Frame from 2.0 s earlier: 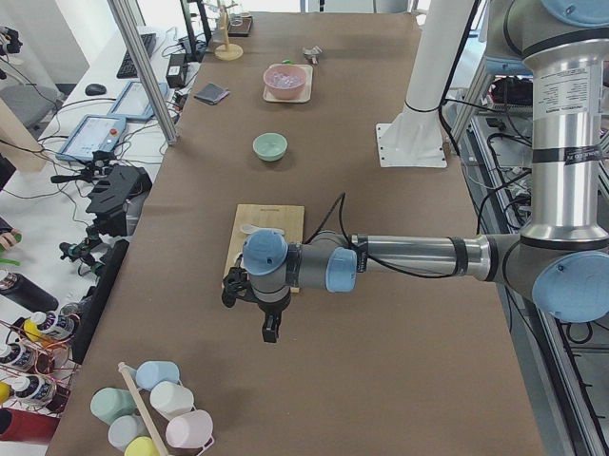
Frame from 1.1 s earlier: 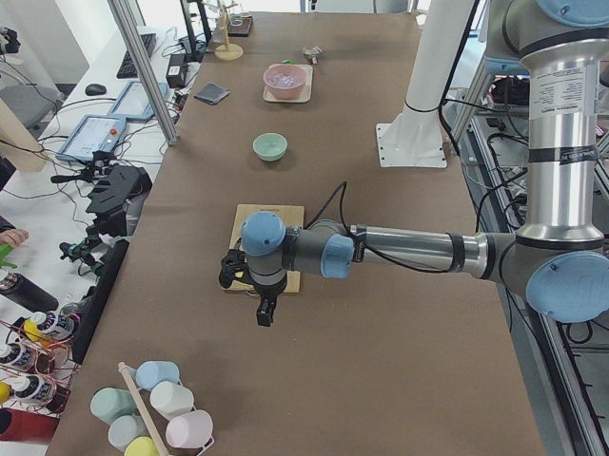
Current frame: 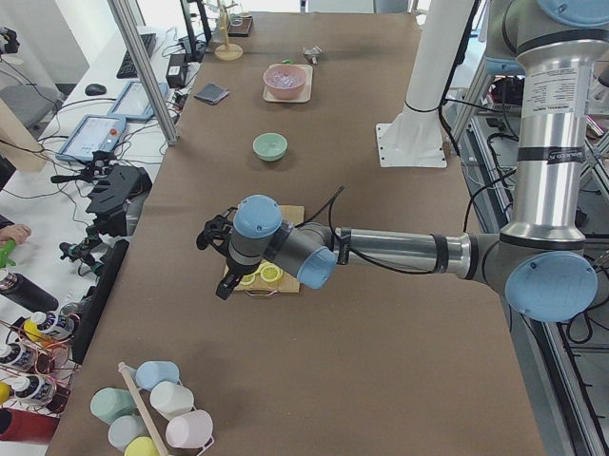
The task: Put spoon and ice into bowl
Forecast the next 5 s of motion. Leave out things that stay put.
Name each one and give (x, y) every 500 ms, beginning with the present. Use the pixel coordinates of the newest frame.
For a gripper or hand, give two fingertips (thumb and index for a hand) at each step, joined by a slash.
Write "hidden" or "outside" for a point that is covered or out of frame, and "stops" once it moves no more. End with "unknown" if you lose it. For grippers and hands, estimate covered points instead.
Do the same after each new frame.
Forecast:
white spoon: hidden hidden hidden (261, 230) (260, 229) (260, 228) (261, 218) (264, 184) (267, 160) (272, 153) (274, 149)
green-handled tool: (6, 256) (11, 256) (18, 260) (26, 264) (23, 263) (20, 263) (17, 261) (13, 257) (11, 253) (11, 251) (15, 251)
human hand: (15, 242)/(29, 234) (16, 242)/(29, 236) (19, 246)/(33, 240) (22, 250)/(37, 244) (18, 251)/(33, 245) stops
robot's left gripper: (226, 293)/(246, 267) (222, 285)/(243, 260) (239, 243)/(251, 219) (250, 232)/(256, 209) (258, 234)/(263, 214) (260, 235)/(263, 224) (262, 228)/(262, 226) (261, 190)/(261, 189) (274, 152)/(274, 150) (274, 142)/(273, 141) (274, 147)/(273, 137)
robot's right gripper: (301, 10)/(296, 2) (297, 12)/(292, 5) (289, 29)/(288, 23) (286, 46)/(289, 39) (286, 53)/(289, 44) (286, 53)/(289, 44) (286, 53)/(289, 44) (286, 54)/(290, 45) (287, 55)/(290, 46) (286, 56)/(289, 47) (285, 61)/(288, 53)

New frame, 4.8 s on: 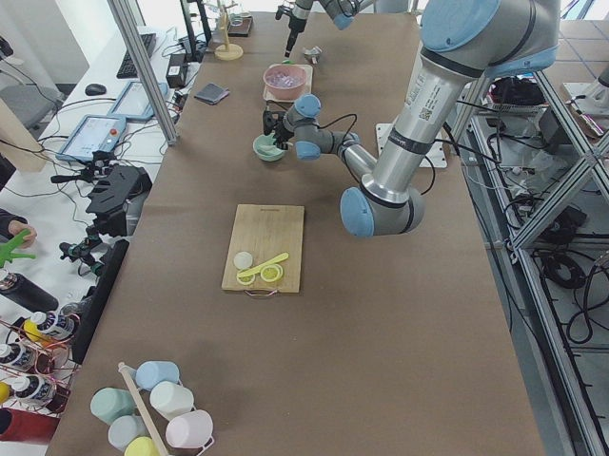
robot's left gripper: (273, 143)/(273, 141) (274, 149)/(273, 130) (258, 164)/(261, 142) (231, 205)/(241, 181) (216, 247)/(232, 223) (216, 255)/(233, 230) stops
robot's right gripper: (285, 60)/(288, 51) (283, 64)/(286, 55) (283, 73)/(286, 64) (287, 81)/(289, 71) (288, 84)/(287, 73) (283, 86)/(281, 76) stops

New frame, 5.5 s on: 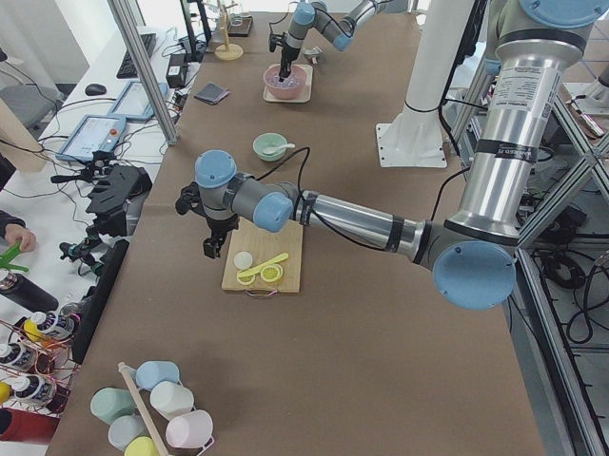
clear ice cube: (282, 81) (278, 88) (274, 96) (271, 118) (274, 131) (274, 139) (272, 143) (270, 148) stops
robot's left gripper: (217, 255)/(234, 230) (218, 255)/(234, 230) (219, 256)/(234, 229) (219, 266)/(233, 238) (221, 269)/(234, 240) (223, 270)/(235, 242) (232, 285)/(242, 255) (257, 319)/(263, 287) (266, 327)/(271, 294) (271, 335)/(276, 302) (271, 335)/(276, 302)
robot's right gripper: (279, 84)/(279, 80) (274, 86)/(275, 82) (271, 97)/(273, 93) (268, 119)/(271, 115) (271, 136)/(274, 133) (271, 140)/(277, 132) (264, 133)/(272, 121) (254, 109)/(260, 98) (260, 64)/(260, 53) (283, 24)/(279, 14) (312, 9)/outside

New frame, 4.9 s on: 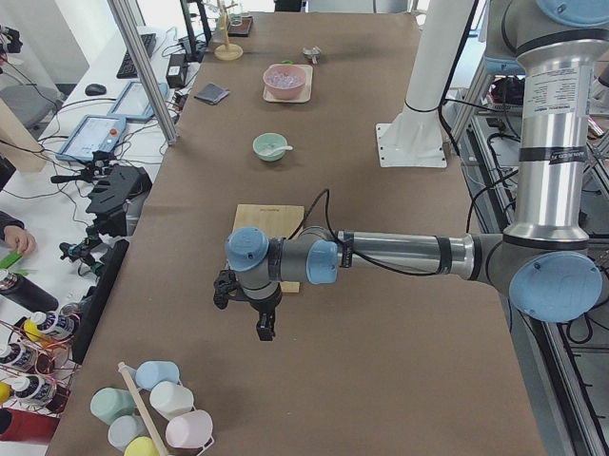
green-handled tool: (10, 262) (14, 263) (19, 264) stops
human hand: (13, 249)/(24, 255) (16, 251)/(27, 254) (19, 252)/(30, 254) (20, 253)/(32, 253) stops
robot's right gripper: (307, 9)/outside (325, 12)/(321, 3) (322, 15)/(319, 7) (314, 20)/(313, 12) (314, 22)/(312, 14) (315, 24)/(313, 15) stops

